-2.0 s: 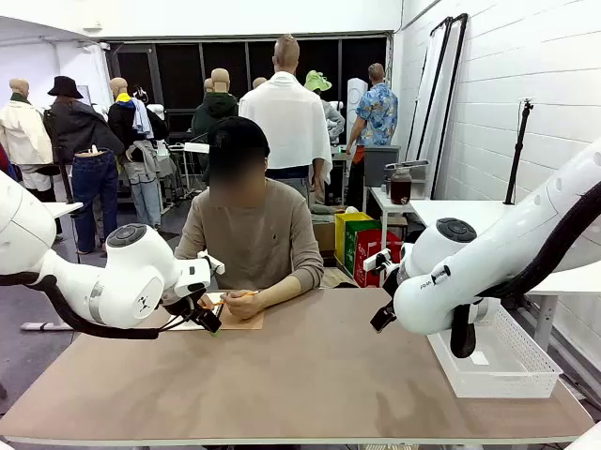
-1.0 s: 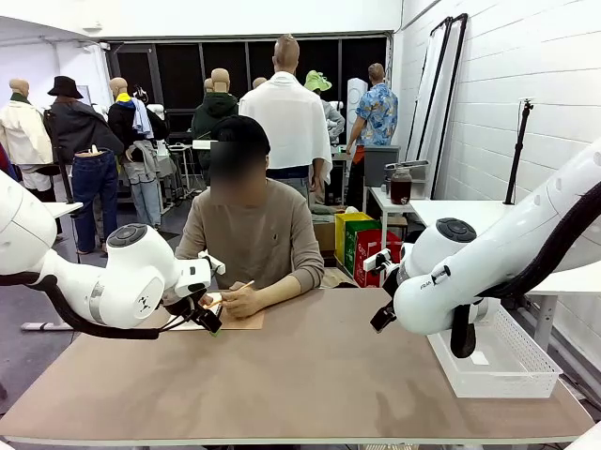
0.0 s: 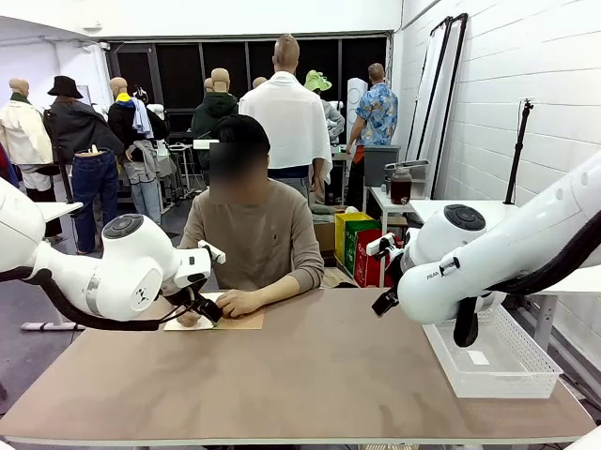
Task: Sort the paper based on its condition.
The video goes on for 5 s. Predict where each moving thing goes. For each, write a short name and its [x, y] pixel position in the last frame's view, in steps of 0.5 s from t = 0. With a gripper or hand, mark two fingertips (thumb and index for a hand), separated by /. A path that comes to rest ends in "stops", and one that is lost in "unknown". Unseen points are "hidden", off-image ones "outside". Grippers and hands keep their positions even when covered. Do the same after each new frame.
orange pencil: [195, 302] [193, 303] [190, 299] [190, 299] [189, 299] [188, 299] [187, 298] stops
left gripper: [216, 325]/[177, 310] [217, 301]/[177, 285] [207, 283]/[164, 265] [201, 278]/[158, 261] [196, 277]/[154, 259] stops
right gripper: [376, 314]/[416, 307] [370, 299]/[410, 290] [375, 283]/[416, 273] [379, 276]/[419, 266] [380, 272]/[421, 261] stops
hand on the right: [221, 298]/[215, 308] [218, 302]/[209, 318] stops

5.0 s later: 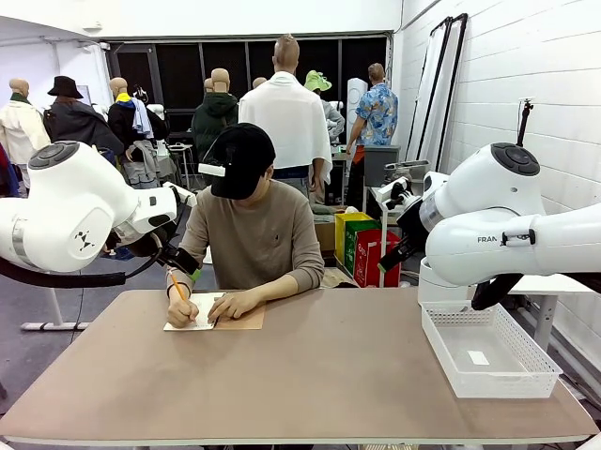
orange pencil: [183, 298] [182, 298] [180, 298] [179, 298] [173, 299] [174, 298] [170, 298] [168, 297] [165, 297] [162, 297] [160, 297]
hand on the left: [195, 310]/[193, 320] [195, 311]/[193, 320] [193, 311]/[190, 321] [191, 311]/[188, 320] [186, 311]/[184, 320] [187, 311]/[185, 320] [183, 310]/[180, 320] [180, 310]/[176, 320] [177, 310]/[173, 320] [174, 310]/[170, 320] [171, 310]/[166, 320]

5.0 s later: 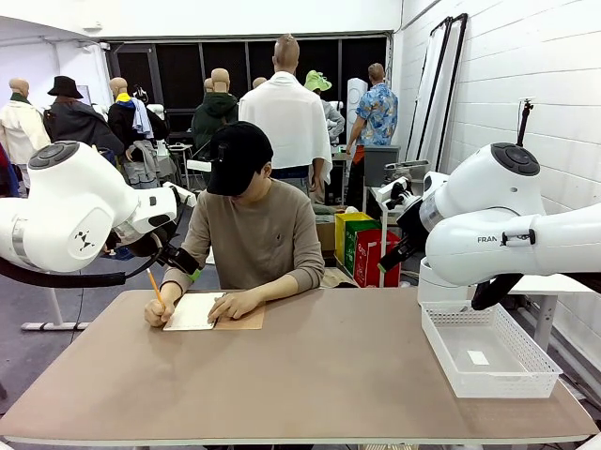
orange pencil: [160, 297] [169, 297] [202, 293] [247, 291] [286, 311] stops
white notebook sheet: [194, 311] [194, 311] [194, 311] [194, 311] [194, 311] [195, 308] [206, 294] [216, 280] [224, 269] [229, 268] [234, 266]
hand on the left: [171, 310]/[166, 320] [174, 305]/[169, 316] [196, 292]/[190, 303] [223, 286]/[220, 294] [208, 313]/[205, 324] [213, 307]/[206, 320] [223, 288]/[218, 300] [233, 268]/[230, 281] [238, 253]/[236, 265] [235, 254]/[235, 264] [232, 256]/[233, 263]
hand on the right: [216, 300]/[208, 319] [216, 296]/[210, 312] [227, 288]/[225, 297] [258, 290]/[257, 293] [272, 307]/[279, 310] [235, 302]/[231, 313] [232, 305]/[226, 318] [229, 308]/[222, 323] [231, 302]/[224, 316] [239, 287]/[232, 297] [246, 272]/[241, 278]

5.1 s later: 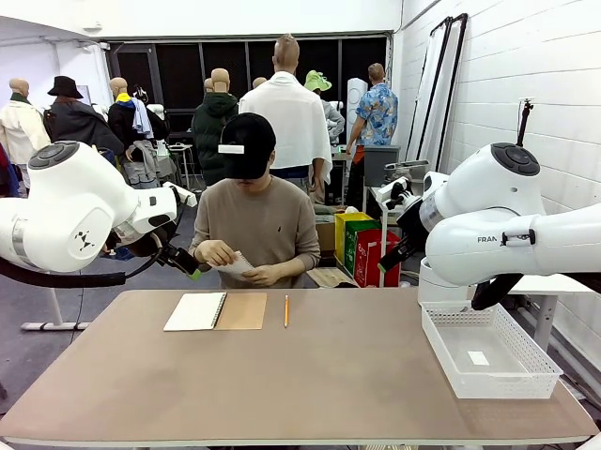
white notebook sheet: [235, 266] [237, 260] [235, 253] [254, 250] [290, 255] [309, 260] [318, 261] [322, 263] stops
right gripper: [380, 271]/[421, 260] [380, 271]/[421, 260] [380, 271]/[421, 260] [380, 271]/[421, 260] [380, 269]/[419, 258] [379, 265]/[414, 252] [372, 245]/[403, 246] [370, 244]/[400, 248] [369, 241]/[398, 249] [366, 233]/[390, 255] [364, 238]/[382, 268]
hand on the left: [231, 256]/[233, 262] [227, 262]/[233, 266] [227, 261]/[236, 264] [227, 263]/[233, 267] [226, 273]/[225, 283] [224, 272]/[224, 282] [226, 276]/[223, 284] [226, 279]/[229, 283] stops
hand on the right: [248, 269]/[242, 274] [255, 266]/[247, 271] [259, 262]/[250, 269] [276, 259]/[267, 265] [300, 254]/[293, 263] [312, 253]/[307, 267] [318, 256]/[312, 270] [321, 259]/[314, 272] stops

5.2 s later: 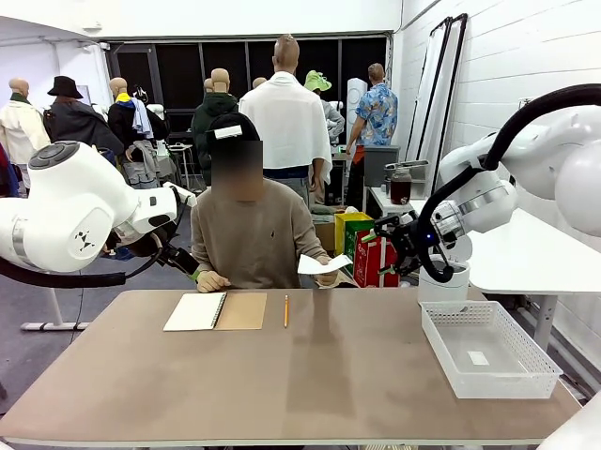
orange pencil: [286, 311] [286, 311] [286, 311] [286, 311] [286, 311] [286, 311] [286, 311] [273, 310] [241, 308] [208, 305] [188, 303]
white notebook sheet: [324, 264] [324, 265] [323, 266] [324, 266] [324, 266] [323, 263] [341, 258] [369, 259] [393, 272] [417, 285] [436, 300]
right gripper: [362, 240]/[379, 273] [350, 238]/[364, 272] [343, 242]/[357, 275] [339, 248]/[350, 274] [339, 257]/[342, 264] [338, 257]/[340, 260] [353, 246]/[355, 249] [377, 242]/[380, 244] [401, 255]/[403, 257] [424, 268]/[427, 269] [445, 284]/[448, 285]
hand on the left: [226, 279]/[230, 284] [226, 279]/[230, 284] [226, 279]/[230, 284] [226, 279]/[230, 284] [226, 279]/[230, 284] [226, 279]/[230, 284] [227, 279]/[231, 284] [224, 283]/[228, 289] [215, 293]/[218, 300] [207, 303]/[209, 311] [202, 308]/[203, 318]
hand on the right: [323, 261]/[316, 274] [323, 262]/[316, 275] [323, 262]/[316, 275] [323, 262]/[316, 275] [323, 262]/[316, 275] [322, 261]/[315, 273] [304, 276]/[305, 287] [277, 293]/[283, 304] [253, 294]/[253, 308] [229, 295]/[223, 313] [215, 295]/[205, 315]

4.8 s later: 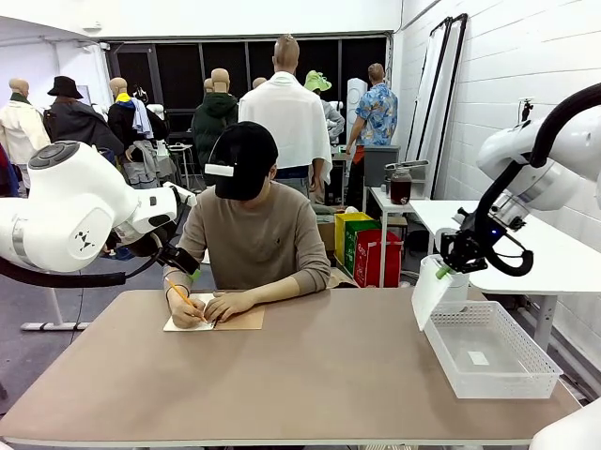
orange pencil: [189, 304] [188, 301] [187, 300] [185, 301] [184, 301] [184, 301] [182, 301] [179, 299] [177, 299] stops
white notebook sheet: [431, 293] [444, 310] [460, 319] [466, 330] [472, 338] [476, 345] [473, 354] stops
right gripper: [438, 276]/[440, 277] [457, 297]/[460, 297] [482, 313]/[485, 313] [484, 322]/[487, 322] [491, 329]/[494, 330] [481, 331]/[504, 338] [474, 320]/[516, 333] [474, 318]/[518, 330] [474, 318]/[518, 330] [461, 304]/[503, 314] [444, 287]/[485, 291]
hand on the left: [202, 308]/[203, 318] [203, 308]/[203, 318] [202, 308]/[201, 318] [197, 308]/[196, 318] [196, 308]/[196, 318] [196, 308]/[195, 318] [194, 309]/[193, 319] [192, 308]/[190, 318] stops

